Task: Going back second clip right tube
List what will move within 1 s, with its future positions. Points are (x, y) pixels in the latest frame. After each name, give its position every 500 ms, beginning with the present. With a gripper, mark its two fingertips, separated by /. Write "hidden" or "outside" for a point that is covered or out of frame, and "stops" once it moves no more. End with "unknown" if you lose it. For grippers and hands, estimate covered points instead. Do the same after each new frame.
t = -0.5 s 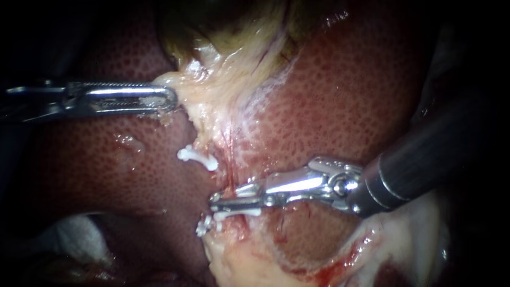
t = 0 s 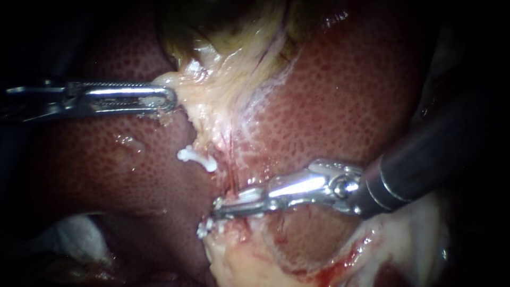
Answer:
right gripper: (216, 205)/(214, 214) (226, 168)/(221, 199) (276, 148)/(277, 184)

